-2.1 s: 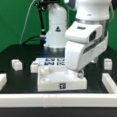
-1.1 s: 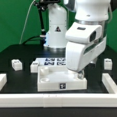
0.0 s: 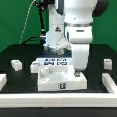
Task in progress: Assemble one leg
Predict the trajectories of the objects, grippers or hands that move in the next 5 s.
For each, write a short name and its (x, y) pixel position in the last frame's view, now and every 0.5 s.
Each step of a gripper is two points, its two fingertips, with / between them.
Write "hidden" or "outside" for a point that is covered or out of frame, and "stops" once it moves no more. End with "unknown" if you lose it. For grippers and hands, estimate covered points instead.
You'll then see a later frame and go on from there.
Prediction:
white square tabletop: (62, 78) (62, 78) (62, 78) (62, 78) (62, 78) (62, 78) (62, 79) (63, 79) (68, 81) (81, 84) (84, 85)
robot gripper: (78, 77)/(76, 67) (76, 77)/(74, 67) (71, 70)/(68, 61) (62, 67)/(62, 59) (61, 72)/(60, 63) (59, 75)/(59, 67) (58, 73)/(58, 70) (59, 73)/(59, 70) (65, 74)/(65, 72) (77, 78)/(76, 75) (80, 80)/(79, 76)

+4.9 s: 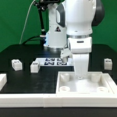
robot gripper: (80, 79)/(79, 77) (80, 82)/(79, 74) (80, 79)/(79, 70) (82, 73)/(81, 65) (83, 68)/(83, 60) (81, 67)/(91, 60) (86, 65)/(104, 61) (93, 62)/(114, 61) (96, 62)/(116, 61) (96, 62)/(116, 62) (96, 62)/(116, 62)

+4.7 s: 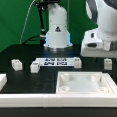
white table leg with tags: (108, 64) (108, 64) (108, 64) (108, 64) (108, 64) (108, 64) (107, 61) (107, 57) (107, 57) (105, 56) (107, 56)
robot gripper: (96, 62)/(116, 62) (96, 62)/(116, 62) (97, 62)/(116, 63) (97, 63)/(116, 64) (98, 64)/(116, 65) (101, 64)/(114, 65) (103, 61)/(112, 62) (102, 57)/(111, 58) (102, 57)/(112, 57) (100, 56)/(111, 55) (102, 55)/(112, 53)

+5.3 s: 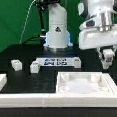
white square tabletop: (84, 85) (84, 85) (84, 85) (84, 85) (84, 85) (84, 85) (84, 85) (84, 85) (84, 85) (82, 85) (81, 84)
white table leg with tags: (107, 59) (101, 58) (100, 56) (105, 60) (107, 61) (104, 63) (100, 65) (102, 69) (104, 74) (104, 77) (101, 78)
robot gripper: (103, 58)/(113, 56) (96, 57)/(106, 55) (95, 55)/(106, 53) (99, 59)/(110, 57) (101, 60)/(112, 58) (98, 62)/(110, 60) (94, 63)/(106, 62) (96, 68)/(108, 67) (98, 72)/(110, 71) (97, 76)/(110, 75) (94, 77)/(109, 76)

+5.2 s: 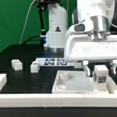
white table leg with tags: (101, 79) (101, 79) (101, 79) (101, 79) (101, 79) (101, 79) (100, 79) (98, 78) (98, 78) (100, 79) (101, 79)
robot gripper: (92, 77)/(110, 76) (90, 76)/(113, 74) (90, 74)/(113, 73) (90, 74)/(114, 73) (88, 75)/(113, 72) (86, 75)/(112, 72) (86, 76)/(109, 72) (89, 75)/(105, 73) (92, 74)/(105, 74) (92, 73)/(107, 76) (90, 73)/(111, 76)

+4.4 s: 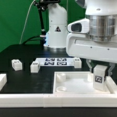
white square tabletop: (81, 85) (82, 85) (83, 85) (83, 85) (83, 85) (83, 85) (84, 86) (85, 86) stops
white table leg with tags: (100, 79) (101, 79) (102, 79) (103, 79) (103, 79) (103, 79) (104, 79) (104, 79) (104, 79) stops
robot gripper: (93, 73)/(106, 76) (91, 73)/(110, 76) (89, 72)/(115, 76) (91, 74)/(114, 76) (95, 75)/(112, 75) (98, 76)/(110, 74) (97, 75)/(110, 75) (97, 74)/(109, 77) (100, 73)/(108, 79) (100, 73)/(110, 78) (98, 75)/(113, 77)

